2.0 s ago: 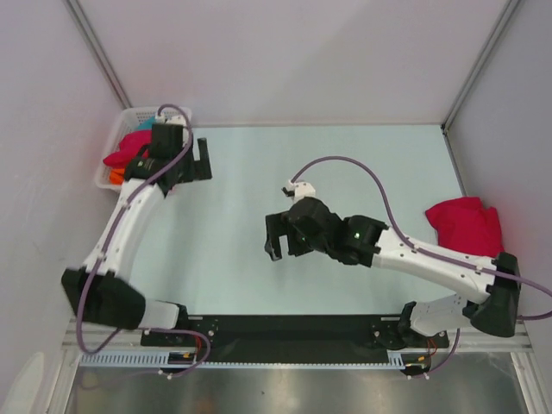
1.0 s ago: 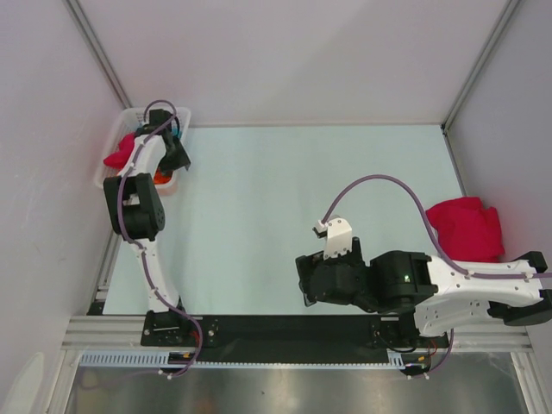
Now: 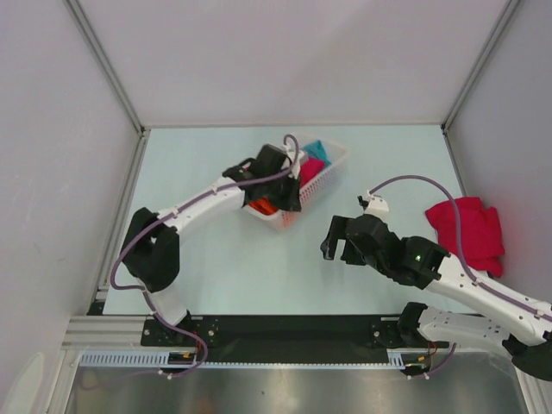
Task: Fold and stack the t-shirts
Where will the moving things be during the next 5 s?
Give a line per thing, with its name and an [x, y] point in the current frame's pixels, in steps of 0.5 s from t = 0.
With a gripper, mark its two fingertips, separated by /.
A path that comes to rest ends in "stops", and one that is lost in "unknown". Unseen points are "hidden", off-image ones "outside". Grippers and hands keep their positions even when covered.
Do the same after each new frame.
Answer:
white plastic basket: [296, 180] [302, 195] [301, 197] stops
orange t-shirt: [270, 200] [279, 221] [281, 223] [281, 223] [281, 223] [271, 210] [251, 189] [233, 239] [229, 267] stops
crumpled pink t-shirt: [295, 173] [303, 188] [303, 190] [303, 190] [303, 190] [303, 191] [303, 193] stops
teal t-shirt: [312, 157] [327, 182] [328, 185] stops
robot's left gripper: [296, 207]/[298, 208] [306, 236]/[311, 239] [292, 234]/[316, 242] [255, 215]/[283, 218] [259, 211]/[286, 212] [277, 193]/[277, 193] [246, 151]/[246, 151] [217, 217]/[217, 217] [216, 248]/[239, 243] [215, 247]/[241, 241] [218, 253]/[243, 246]
robot's right gripper: [322, 246]/[352, 249] [323, 243]/[351, 246] [313, 248]/[340, 250] [306, 254]/[333, 256] [309, 256]/[336, 258] [309, 258]/[336, 260] [307, 268]/[334, 270] [288, 253]/[314, 253] [281, 251]/[307, 249] [276, 236]/[301, 233] [276, 239]/[300, 235]

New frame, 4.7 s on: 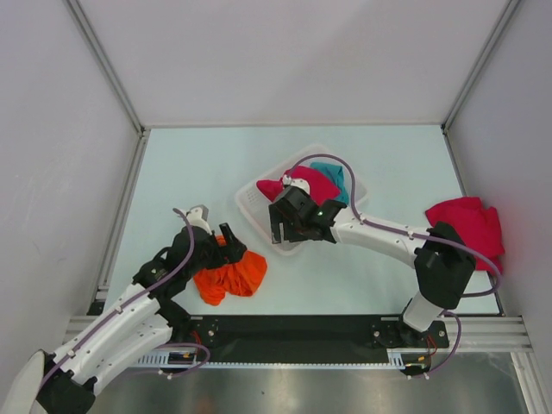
white plastic basket: [302, 199] [302, 201] [302, 201] [303, 201] [320, 196] [357, 184] [401, 169] [420, 166] [419, 165] [417, 162] [421, 160]
crumpled pink t-shirt: [304, 195] [304, 196] [305, 197] [306, 196] [321, 192] [355, 183] [400, 167] [419, 164] [419, 163] [417, 160] [421, 158]
teal t-shirt: [329, 187] [329, 188] [329, 189] [329, 188] [347, 187] [386, 183] [435, 177] [454, 178] stops
robot's left gripper: [219, 252]/[244, 246] [215, 253]/[240, 245] [199, 252]/[221, 238] [195, 255]/[218, 241] [197, 254]/[220, 240] [204, 255]/[225, 243] [212, 256]/[233, 245] stops
robot's right gripper: [275, 238]/[300, 234] [272, 233]/[297, 228] [257, 223]/[282, 216] [264, 241]/[287, 233] [266, 242]/[284, 236] [300, 203]/[304, 202] [354, 166]/[359, 167] [357, 163]/[372, 168] [335, 142]/[352, 144] [319, 177]/[334, 177] [329, 179]/[343, 179]

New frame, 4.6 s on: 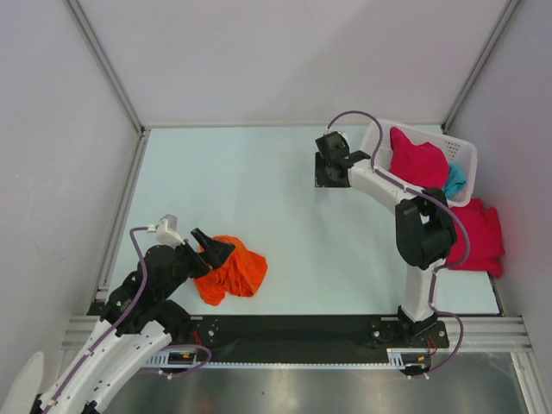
white plastic basket: [417, 162] [423, 159] [428, 154] [430, 147] [426, 144] [417, 145] [414, 147] [410, 150] [386, 162] [406, 162] [433, 160]
crumpled pink t-shirt: [417, 160] [423, 156] [427, 151] [428, 145] [425, 143] [418, 143] [415, 144] [409, 146] [384, 156] [403, 156] [428, 154]
teal t-shirt: [448, 179] [451, 178] [451, 175] [449, 170] [446, 167] [438, 168] [432, 171] [424, 174] hidden hidden [440, 182]
robot's left gripper: [213, 255]/[233, 245] [210, 258]/[231, 248] [204, 255]/[225, 245] [202, 257]/[225, 247] [205, 256]/[229, 246] [203, 256]/[226, 247] [206, 257]/[227, 249] [205, 257]/[226, 249] [206, 257]/[227, 249] [203, 259]/[223, 252] [199, 258]/[220, 251]
robot's right gripper: [321, 184]/[335, 184] [337, 174]/[350, 175] [344, 153]/[356, 156] [349, 135]/[359, 139] [348, 127]/[362, 134] [427, 145]/[443, 155] [447, 170]/[460, 182] [448, 188]/[449, 189] [414, 196]/[415, 197] [424, 208]/[425, 210] [446, 205]/[447, 207]

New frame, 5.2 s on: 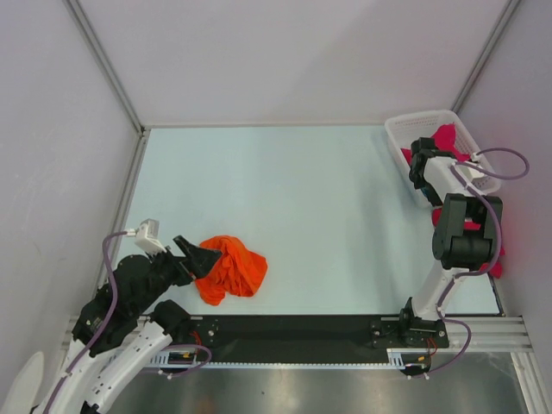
white plastic basket: [442, 159] [442, 158] [439, 152] [436, 146] [431, 142] [428, 141] [424, 141] [434, 144] [444, 147] stops
crumpled pink t-shirt: [437, 154] [438, 152] [436, 147] [433, 142] [429, 139] [426, 141] [424, 142] [433, 145] [442, 148] stops
teal t-shirt: [440, 182] [442, 179] [439, 174] [436, 168] hidden hidden [419, 164] [429, 167] [437, 169] stops
robot's left gripper: [199, 258]/[220, 250] [193, 256]/[215, 249] [190, 255]/[213, 247] [193, 255]/[216, 247] [193, 255]/[215, 248] [192, 256]/[215, 249] [191, 255]/[214, 248] [199, 251]/[224, 243] [205, 248]/[229, 240] [207, 243]/[233, 236] [215, 227]/[240, 217]
robot's right gripper: [447, 203]/[448, 205] [449, 200]/[450, 202] [445, 187]/[446, 189] [443, 184]/[444, 186] [401, 161]/[413, 167] [367, 133]/[380, 137] [355, 144]/[365, 145] [385, 148]/[392, 151] [380, 147]/[388, 152] [355, 133]/[366, 138] [304, 237]/[317, 237]

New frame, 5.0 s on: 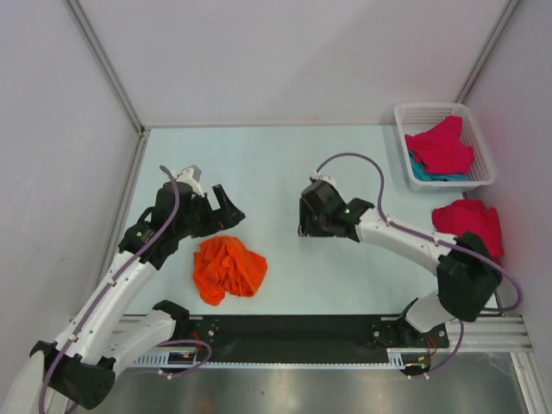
robot's left gripper: [217, 223]/[243, 215] [235, 240]/[244, 233] [239, 199]/[239, 199] [222, 260]/[242, 251] [222, 267]/[240, 257] [215, 270]/[232, 261] [224, 282]/[240, 274] [225, 279]/[241, 272] [239, 270]/[240, 270] [242, 256]/[242, 256] [237, 247]/[237, 247]
robot's right gripper: [300, 229]/[313, 230] [301, 250]/[315, 250] [287, 262]/[301, 261] [263, 266]/[277, 263] [256, 264]/[270, 261] [257, 265]/[270, 261] [254, 259]/[267, 256] [255, 255]/[268, 252] [256, 255]/[269, 251] [254, 255]/[266, 252] [257, 260]/[269, 258]

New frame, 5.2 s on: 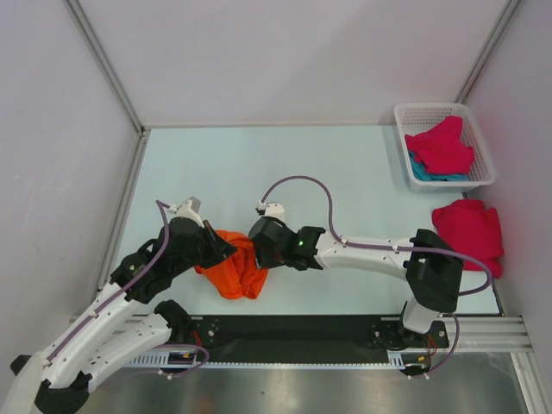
orange t-shirt: [235, 264] [234, 263] [243, 238] [257, 200] [283, 198] [295, 206] [297, 206] [295, 208] [293, 212] [297, 216] [302, 222]
robot's left gripper: [235, 248]/[235, 248] [232, 246]/[232, 246] [222, 241]/[222, 241] [214, 184]/[214, 184] [193, 170]/[211, 161] [242, 225]/[261, 216] [262, 232]/[280, 224] [267, 242]/[284, 234] [270, 242]/[285, 233] [274, 235]/[274, 235] [256, 230]/[269, 224]
robot's right gripper: [257, 260]/[268, 257] [261, 261]/[267, 260] [280, 246]/[280, 246] [360, 162]/[360, 162] [380, 166]/[380, 166] [363, 192]/[363, 192] [361, 204]/[361, 204] [362, 216]/[362, 216] [364, 219]/[364, 219] [373, 224]/[373, 224] [378, 227]/[378, 227]

